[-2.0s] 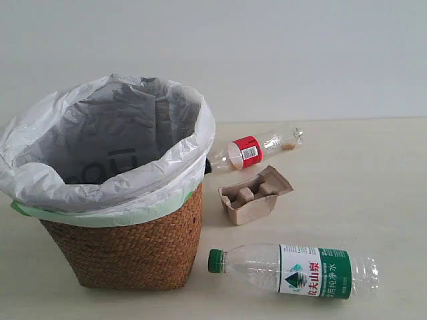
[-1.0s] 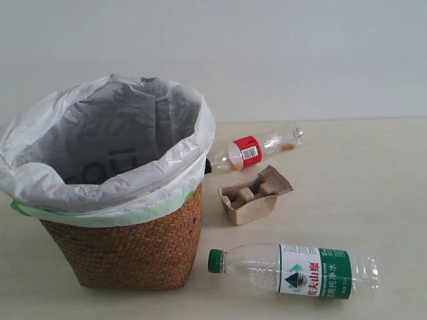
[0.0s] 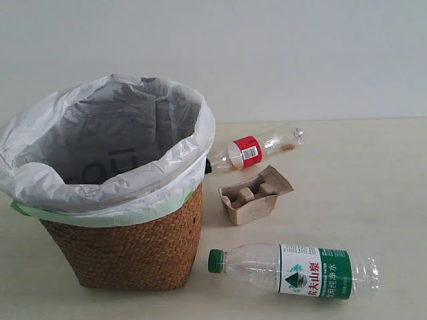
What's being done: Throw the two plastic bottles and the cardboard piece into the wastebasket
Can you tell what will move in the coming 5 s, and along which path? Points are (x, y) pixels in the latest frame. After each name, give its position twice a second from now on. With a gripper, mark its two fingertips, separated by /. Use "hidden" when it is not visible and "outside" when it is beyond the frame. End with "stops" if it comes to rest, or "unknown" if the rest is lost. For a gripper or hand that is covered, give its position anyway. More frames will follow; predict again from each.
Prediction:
green-label plastic bottle: (295, 269) (295, 269) (295, 269) (295, 269) (295, 269) (295, 269) (295, 268) (295, 261) (295, 245) (318, 186) (344, 131)
robot's right gripper: outside outside (387, 254)/(388, 254) (313, 265)/(319, 227) (302, 270)/(309, 224) (294, 267)/(305, 222) (290, 278)/(301, 235) (291, 296)/(302, 253) (282, 281)/(303, 253) (282, 178)/(315, 156) (323, 133)/(367, 128)

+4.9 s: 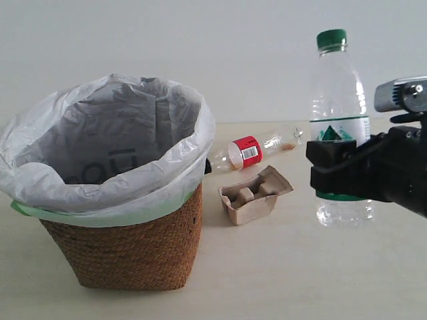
green-label plastic bottle: (340, 131) (359, 132) (378, 133) (392, 135) (385, 140) (389, 145) (382, 151) (367, 152) (392, 158) (420, 160) (199, 40)
robot's right gripper: (313, 145)/(354, 139) (416, 149)/outside (328, 158)/(369, 152) (362, 148)/(402, 143) (360, 149)/(399, 144) (361, 150)/(401, 144) (366, 166)/(408, 161) (333, 168)/(374, 164) (361, 166)/(403, 161) outside outside

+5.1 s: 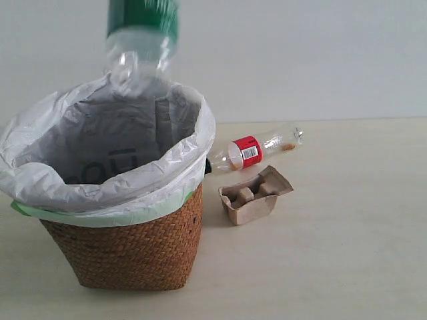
green-label plastic bottle: (143, 10) (139, 103) (135, 190) stops
brown cardboard piece: (254, 197) (254, 197) (254, 197) (253, 197) (250, 195) (254, 199) (275, 206) (287, 208) stops
robot's right gripper: outside (278, 29)/(331, 23) (258, 156)/(299, 165) (241, 178)/(275, 193) (234, 175)/(264, 195) (240, 189)/(273, 205) (263, 205)/(301, 209) (275, 186)/(314, 178) (263, 192)/(300, 184) (264, 196)/(301, 191) (265, 201)/(303, 196)

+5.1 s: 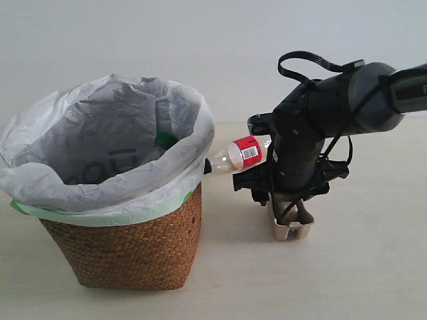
brown cardboard piece: (288, 208) (288, 208) (289, 208) (294, 200) (307, 166) (335, 177) hidden hidden hidden hidden hidden
robot's right gripper: (264, 200)/(301, 195) (268, 214)/(304, 208) (270, 216)/(306, 208) (285, 215)/(302, 210) (284, 166)/(304, 162) (323, 185)/(346, 180) (378, 156)/(403, 152) (377, 165)/(400, 165) outside/(192, 7) (277, 69)/(326, 66) (254, 124)/(291, 130)

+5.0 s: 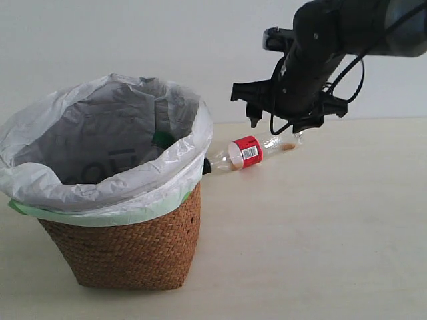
red-label plastic bottle: (255, 149) (255, 149) (253, 148) (250, 151) (266, 165) (278, 157) (298, 159) (394, 147) (405, 159) (416, 172) (344, 143)
robot's right gripper: (254, 124)/(291, 130) (251, 130)/(281, 144) (241, 137)/(266, 154) (236, 149)/(263, 158) (249, 183)/(279, 186) (262, 178)/(292, 176) (281, 181)/(318, 175) (374, 192)/(425, 184) outside outside outside

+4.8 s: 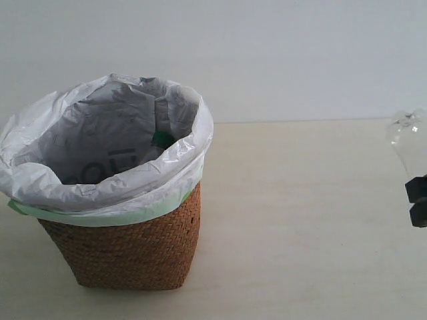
red-label plastic bottle: (423, 180) (225, 86) (83, 167) (90, 200) stops
robot's right gripper: (417, 217)/outside (334, 180)/(375, 185) (198, 74)/(241, 78) (299, 94)/(302, 93) (297, 187)/(299, 187) (325, 239)/(328, 239) (337, 222)/(340, 221) outside outside outside outside

